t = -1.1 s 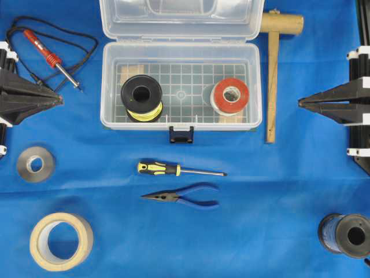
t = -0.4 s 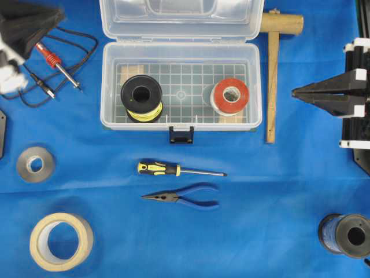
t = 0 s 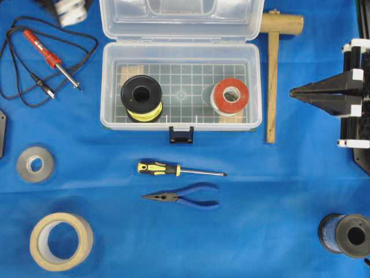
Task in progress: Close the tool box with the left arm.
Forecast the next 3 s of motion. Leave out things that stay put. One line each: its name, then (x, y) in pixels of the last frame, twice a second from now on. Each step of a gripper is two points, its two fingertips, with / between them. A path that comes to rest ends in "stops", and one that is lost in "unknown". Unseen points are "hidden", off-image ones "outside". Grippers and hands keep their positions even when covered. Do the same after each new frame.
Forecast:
clear plastic tool box lid: (182, 8) (182, 8) (182, 8) (182, 9) (183, 25) (182, 72) (182, 73)
robot's left gripper: outside outside outside outside (144, 16)/(153, 61) (128, 109)/(130, 153) (93, 96)/(82, 150)
robot's right gripper: (319, 82)/(319, 74) (314, 84)/(314, 76) (310, 87)/(310, 79) (310, 87)/(310, 79) (311, 86)/(311, 78) stops

